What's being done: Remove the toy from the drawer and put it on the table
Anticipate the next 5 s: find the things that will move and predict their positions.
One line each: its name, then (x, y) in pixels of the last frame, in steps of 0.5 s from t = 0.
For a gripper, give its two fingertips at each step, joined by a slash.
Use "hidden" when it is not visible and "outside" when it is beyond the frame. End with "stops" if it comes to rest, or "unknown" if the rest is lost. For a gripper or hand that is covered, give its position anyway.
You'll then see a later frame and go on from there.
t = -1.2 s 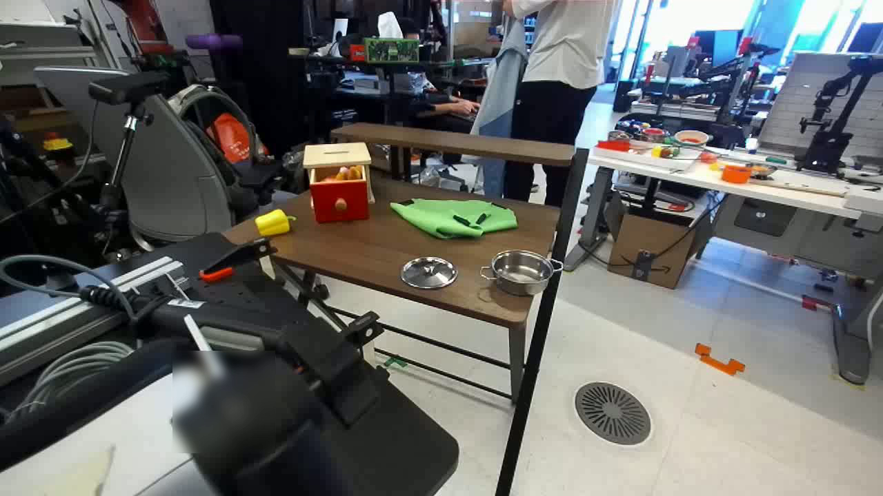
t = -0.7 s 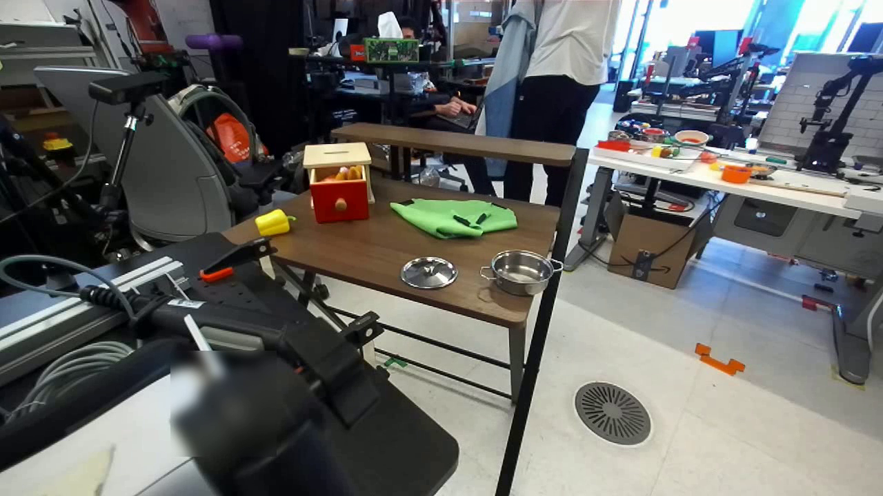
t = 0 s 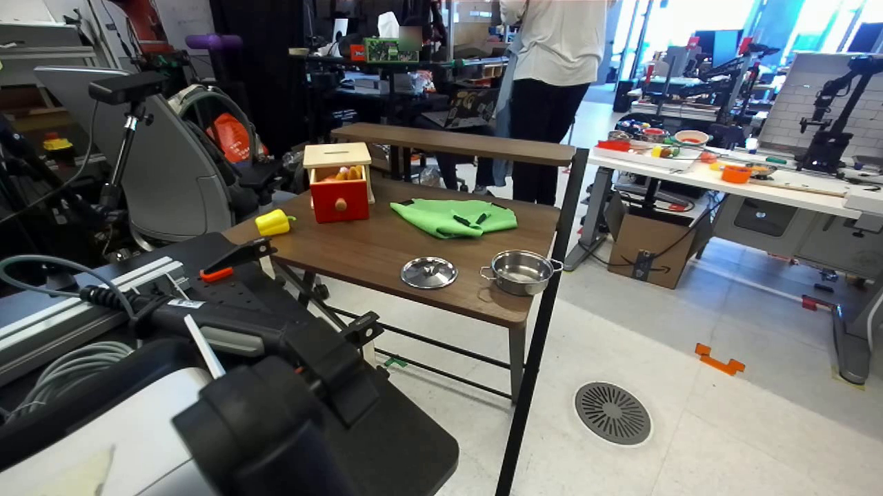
orange plush toy: (344, 176) (344, 176) (344, 176) (344, 176) (344, 176) (344, 176) (344, 176) (344, 176) (346, 174) (359, 152) (377, 155)
gripper: outside (322, 13)/(281, 14) (368, 73)/(325, 69) (365, 114)/(324, 107) (360, 150)/(320, 142) (365, 162)/(327, 155) (360, 170)/(336, 165) (350, 170)/(348, 169) (351, 170)/(350, 170) (366, 141)/(365, 141) (387, 141)/(385, 141)

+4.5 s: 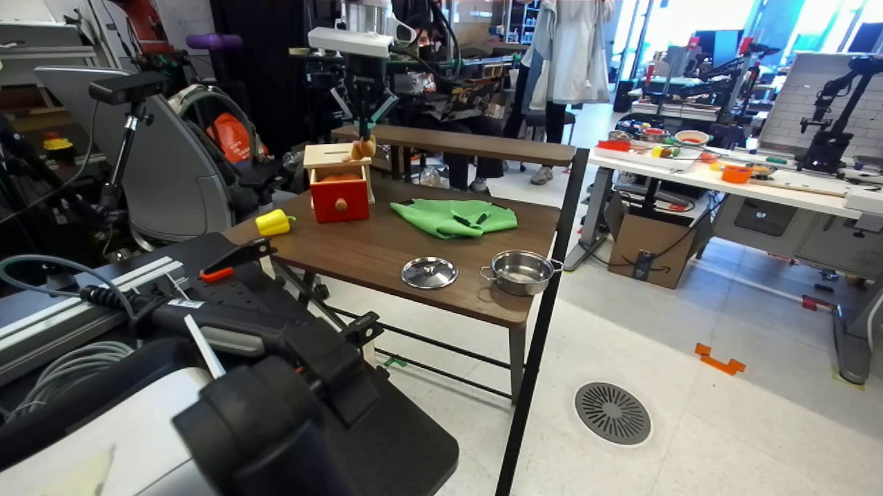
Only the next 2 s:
orange plush toy: (360, 150) (378, 155) (375, 190) (373, 223) (375, 242)
gripper: (368, 139)/(367, 139) (386, 143)/(385, 143) (379, 182)/(378, 182) (377, 216)/(376, 215) (380, 234)/(379, 233)

